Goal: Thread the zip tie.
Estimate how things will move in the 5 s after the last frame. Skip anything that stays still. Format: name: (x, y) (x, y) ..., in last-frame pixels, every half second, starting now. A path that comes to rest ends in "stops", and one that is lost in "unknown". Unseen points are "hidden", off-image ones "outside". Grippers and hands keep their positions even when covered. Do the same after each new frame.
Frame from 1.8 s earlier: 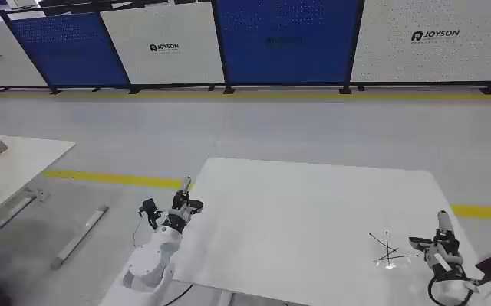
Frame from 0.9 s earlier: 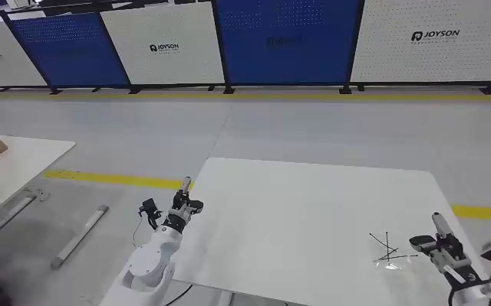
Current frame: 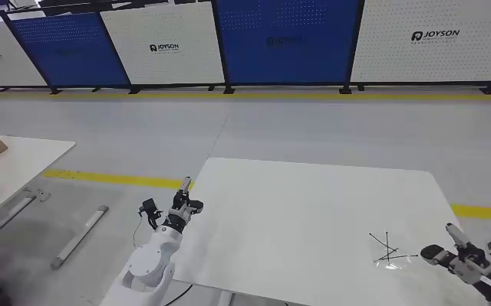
black zip tie: (398, 257) (398, 257) (398, 257) (398, 257) (398, 257) (398, 257) (398, 257) (398, 257) (405, 252) (413, 242) (410, 237)
robot's right gripper: (439, 240) (433, 244) (447, 242) (434, 242) (433, 249) (427, 252) (423, 254) (420, 255) (422, 254) (440, 246) (442, 242)

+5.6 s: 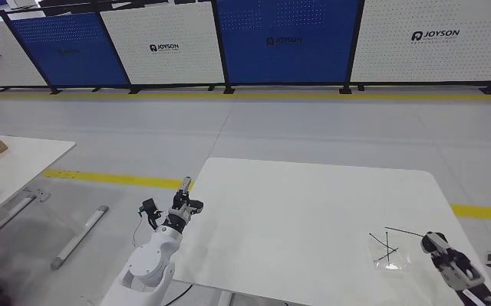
black zip tie: (407, 232) (394, 216) (395, 215) (376, 213) (357, 212) (338, 213) (318, 216) (311, 213) (300, 211) stops
robot's left gripper: (192, 192) (192, 192) (192, 192) (192, 192) (215, 184) (232, 191) (251, 205) (254, 211) (259, 217) stops
robot's right gripper: (434, 239) (420, 224) (421, 223) (371, 216) (371, 216) (371, 216) (336, 217) (330, 214) (318, 213) stops

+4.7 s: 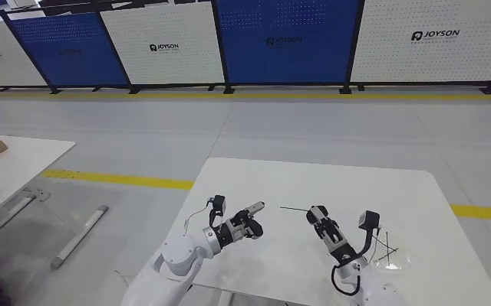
black zip tie: (298, 209) (298, 209) (288, 216) stops
robot's left gripper: (259, 217) (272, 216) (275, 212) (278, 215) (274, 206) (277, 207) (280, 212) (278, 216) (281, 215) (281, 215) (282, 221)
robot's right gripper: (315, 212) (315, 212) (306, 217) stops

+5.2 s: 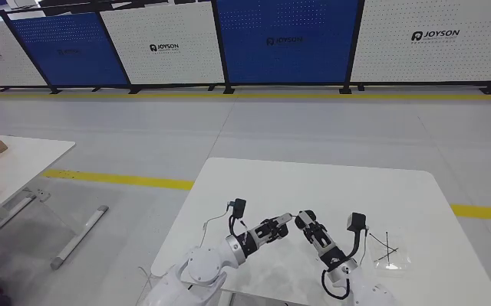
robot's left gripper: (284, 222) (281, 221) (282, 213) (283, 215) (283, 214) (283, 215) (283, 215) (283, 216) (273, 214) (275, 221) (274, 203)
robot's right gripper: (303, 217) (303, 217) (303, 217) (303, 217) (303, 217) (303, 217) (303, 217) (303, 217) (328, 216) (333, 218) (333, 218)

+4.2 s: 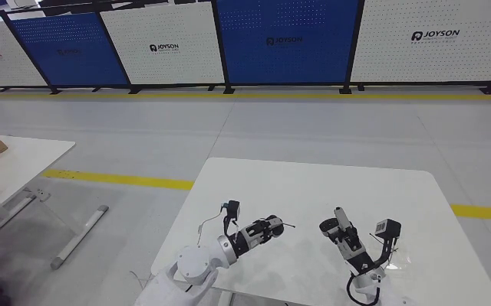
black zip tie: (277, 223) (278, 215) (279, 207) (279, 203) (279, 205) (279, 209) (282, 216) (285, 223) stops
robot's left gripper: (276, 223) (278, 216) (275, 203) (276, 203) (272, 200) (278, 212) (278, 212) (284, 224) (285, 219) (285, 219) (284, 223)

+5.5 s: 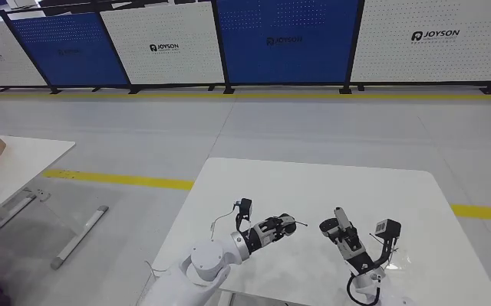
robot's right gripper: (333, 218) (352, 217) (352, 220) (368, 214) (371, 212) (396, 220) (398, 226) (398, 228) (395, 237) (393, 242) (394, 241)

